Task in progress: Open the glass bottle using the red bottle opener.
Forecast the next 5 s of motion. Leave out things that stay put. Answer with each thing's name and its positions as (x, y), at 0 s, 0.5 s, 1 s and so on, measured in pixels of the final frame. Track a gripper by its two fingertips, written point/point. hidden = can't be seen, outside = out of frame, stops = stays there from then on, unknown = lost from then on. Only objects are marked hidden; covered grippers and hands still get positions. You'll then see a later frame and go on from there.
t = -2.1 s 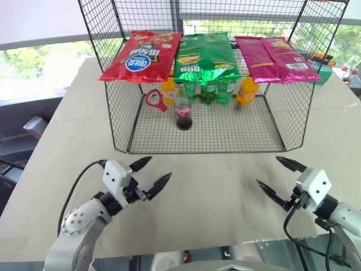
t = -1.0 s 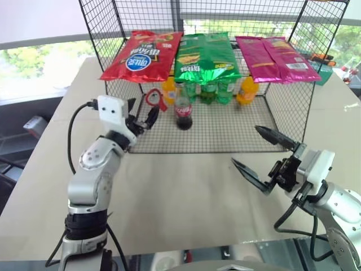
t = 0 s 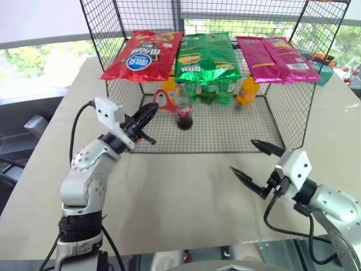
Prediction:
red bottle opener: (164, 101) (164, 102) (165, 103) (167, 103) (187, 121) (200, 132) (202, 137) (204, 144) (206, 150) (218, 149) (231, 148)
left gripper: (156, 103)/(159, 104) (154, 104)/(157, 105) (155, 103)/(157, 104) (157, 102)/(159, 104) (177, 119)/(179, 121) (191, 129)/(193, 132) (192, 132)/(194, 135) (192, 137)/(194, 140) (191, 140)/(195, 148) (182, 129)/(193, 148) (171, 118)/(191, 130)
right gripper: (250, 141)/(230, 167) (247, 146)/(229, 171) (246, 145)/(228, 170) (243, 141)/(225, 167) (220, 134)/(207, 158) (203, 133)/(196, 153) (200, 139)/(195, 153) (200, 148)/(196, 155) (201, 155)/(198, 158) (212, 154)/(209, 156) (224, 150)/(221, 153)

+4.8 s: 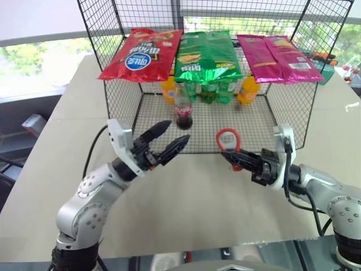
glass cola bottle: (183, 108) (183, 108) (183, 108) (183, 108) (183, 108) (183, 108) (183, 108) (184, 108) (190, 116) (198, 141) (201, 150)
metal bottle cap: (180, 83) (180, 83) (180, 83) (180, 83) (180, 83) (180, 83) (180, 83) (181, 83) (187, 90) (197, 116) (202, 127)
left gripper: (172, 120)/(190, 134) (169, 115)/(191, 124) (175, 115)/(197, 126) (177, 117)/(199, 129) (169, 121)/(192, 132) (164, 109)/(189, 119) (165, 101)/(188, 111) (173, 99)/(191, 107) (183, 106)/(198, 116) (194, 130)/(206, 144) (199, 134)/(213, 158)

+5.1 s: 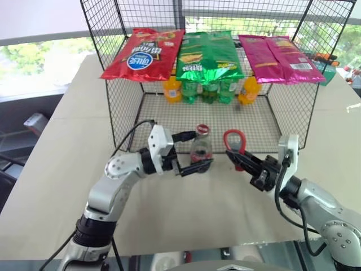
red bottle opener: (235, 148) (240, 142) (220, 134) (213, 131) (206, 130) (205, 131) (204, 130) (203, 130) (204, 130) (204, 129) (202, 127)
metal bottle cap: (202, 129) (205, 132) (204, 133) (202, 130) (197, 128) (196, 128) (195, 128) (194, 128) (195, 128) (195, 128) hidden
left gripper: (200, 133)/(214, 159) (204, 133)/(215, 148) (204, 132)/(212, 145) (201, 130)/(209, 141) (196, 129)/(204, 139) stops
right gripper: (228, 150)/(225, 151) (233, 142)/(230, 145) (220, 129)/(221, 138) (213, 121)/(214, 134) (207, 120)/(208, 133) (205, 121)/(205, 134) (204, 120)/(205, 134) (204, 119)/(204, 133) (203, 120)/(204, 134) (202, 119)/(203, 133) (199, 116)/(201, 128)

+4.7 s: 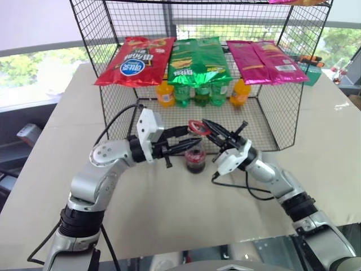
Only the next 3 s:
red bottle opener: (204, 129) (201, 125) (197, 121) (218, 145) (243, 174) (247, 173) (248, 173)
glass cola bottle: (195, 151) (197, 151) (200, 151) (204, 152) (205, 153) (206, 152) (208, 151)
metal bottle cap: (195, 128) hidden hidden hidden (125, 204) (127, 195) (139, 187)
left gripper: (194, 128)/(202, 138) (196, 130)/(205, 140) (197, 131)/(209, 142) (205, 131)/(213, 144) (205, 132)/(213, 148) (194, 131)/(205, 157) (169, 126)/(186, 147)
right gripper: (202, 119)/(203, 133) (198, 114)/(200, 124) (193, 110)/(196, 116) (215, 141)/(214, 148) (242, 173)/(234, 181) (256, 159)/(237, 175) (259, 146)/(240, 166)

